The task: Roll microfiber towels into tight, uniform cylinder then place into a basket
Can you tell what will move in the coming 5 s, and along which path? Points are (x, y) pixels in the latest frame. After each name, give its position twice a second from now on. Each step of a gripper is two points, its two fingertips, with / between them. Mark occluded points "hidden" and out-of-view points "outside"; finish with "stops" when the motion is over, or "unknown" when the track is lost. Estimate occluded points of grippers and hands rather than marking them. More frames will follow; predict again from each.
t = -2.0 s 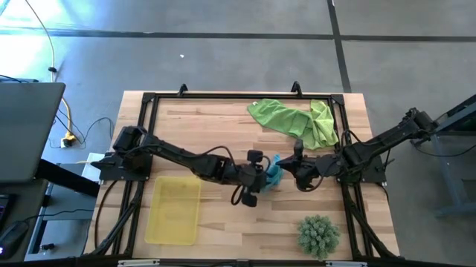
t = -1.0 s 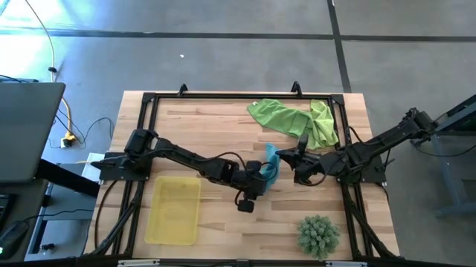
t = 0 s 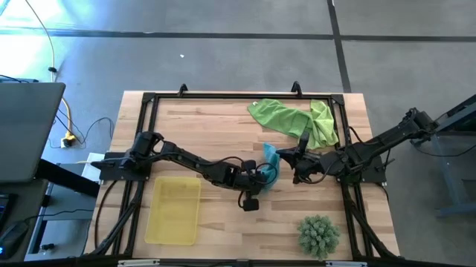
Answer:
blue microfiber towel: (269, 166) (264, 170) (255, 166) (255, 148) (251, 135) (242, 128) (238, 103) (241, 145) (247, 172) (248, 170) (248, 167)
robot's left gripper: (262, 188)/(262, 188) (247, 179)/(247, 179) (231, 153)/(231, 153) (222, 124)/(222, 124) (216, 111)/(216, 111) (209, 103)/(209, 103) (206, 98)/(206, 98) (222, 167)/(222, 167) (224, 194)/(224, 194) (224, 177)/(224, 177) (220, 161)/(220, 161)
robot's right gripper: (277, 152)/(277, 152) (281, 144)/(281, 144) (277, 165)/(277, 165) (286, 134)/(286, 134) (278, 125)/(278, 125) (275, 116)/(275, 116) (275, 104)/(275, 104) (279, 167)/(279, 167) (279, 188)/(279, 188) (276, 171)/(276, 171) (273, 161)/(273, 161)

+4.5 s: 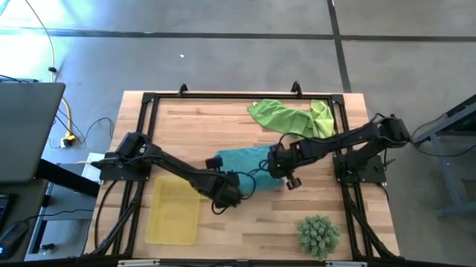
blue microfiber towel: (248, 170) (248, 167) (248, 164) (248, 162) stops
robot's left gripper: (224, 177)/(224, 177) (220, 161)/(220, 161) (221, 152)/(221, 152) (221, 146)/(221, 146) (224, 143)/(224, 143) (223, 143)/(223, 143) (222, 142)/(222, 142) (222, 143)/(222, 143) (221, 144)/(221, 144) (217, 145)/(218, 150) (221, 156)/(222, 160)
robot's right gripper: (276, 171)/(276, 171) (273, 161)/(273, 161) (270, 152)/(270, 152) (270, 150)/(270, 150) (272, 149)/(272, 149) (272, 148)/(272, 148) (272, 148)/(272, 147) (275, 143)/(274, 137) (274, 154)/(273, 148) (272, 154)/(272, 148) (272, 158)/(272, 153)

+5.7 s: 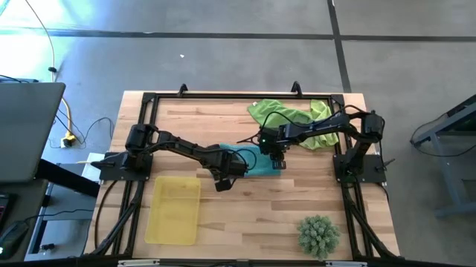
blue microfiber towel: (248, 160) (252, 161) (256, 161) (258, 162) (256, 167) (251, 179) stops
robot's left gripper: (218, 168)/(220, 172) (218, 177)/(218, 182) (231, 165)/(230, 170) (236, 155)/(236, 157) (227, 168)/(227, 169) (231, 186)/(231, 187) (230, 180)/(230, 181) (226, 189)/(226, 190) (237, 197)/(237, 197) (240, 184)/(240, 184) (239, 172)/(239, 172)
robot's right gripper: (273, 158)/(272, 153) (273, 158)/(272, 153) (276, 160)/(276, 154) (280, 173)/(281, 167) (278, 168)/(278, 162) (276, 158)/(276, 152) (274, 172)/(275, 166) (272, 165)/(272, 159) (268, 156)/(267, 150) (276, 160)/(277, 154) (288, 163)/(290, 158)

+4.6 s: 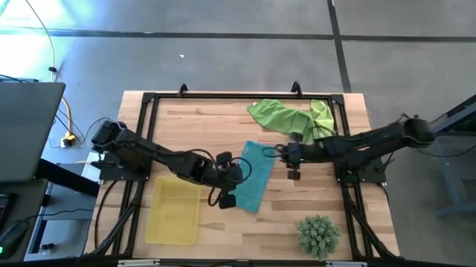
blue microfiber towel: (251, 177) (251, 177) (251, 177) (251, 177) (251, 177) (251, 177) (251, 177) (251, 177) (251, 177) (253, 175) (257, 168)
robot's left gripper: (241, 181)/(241, 181) (237, 170)/(237, 170) (237, 168)/(237, 169) (237, 180)/(237, 180) (239, 183)/(239, 187) (244, 192)/(244, 196) (240, 198)/(240, 203) (244, 202)/(243, 206) (252, 203)/(252, 208) (250, 206)/(251, 210) (244, 206)/(243, 210)
robot's right gripper: (280, 160)/(280, 153) (289, 164)/(291, 159) (292, 165)/(292, 159) (292, 165)/(293, 159) (292, 165)/(293, 159) (292, 165)/(293, 159) (286, 163)/(287, 158) (279, 162)/(280, 157) (271, 164)/(273, 159) (270, 157)/(273, 153) (267, 154)/(268, 149)

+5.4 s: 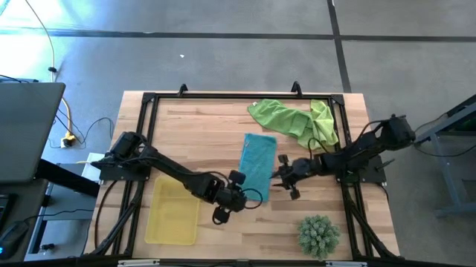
robot's left gripper: (242, 195)/(240, 199) (240, 191)/(237, 197) (241, 190)/(237, 196) (238, 192)/(236, 197) (238, 199)/(238, 200) (240, 202)/(240, 202) (240, 201)/(240, 201) (240, 194)/(240, 194) (239, 189)/(239, 189) stops
robot's right gripper: (271, 185)/(269, 178) (270, 191)/(268, 185) (269, 198)/(266, 192) (267, 202)/(264, 196) (267, 200)/(267, 200) (270, 199)/(270, 199) (269, 200)/(268, 198) (272, 205)/(269, 197) (267, 200)/(265, 193) (264, 199)/(262, 192) (263, 194)/(261, 187)

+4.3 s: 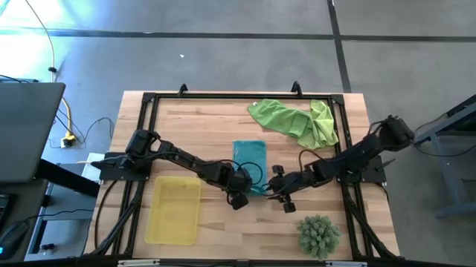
robot's left gripper: (239, 188)/(239, 189) (239, 187)/(239, 188) (239, 187)/(239, 188) (238, 187)/(239, 191) (242, 192)/(242, 196) (238, 186)/(238, 190) (240, 190)/(240, 195) (241, 193)/(241, 200) (239, 189)/(239, 198) (238, 195)/(238, 196) (239, 200)/(239, 200)

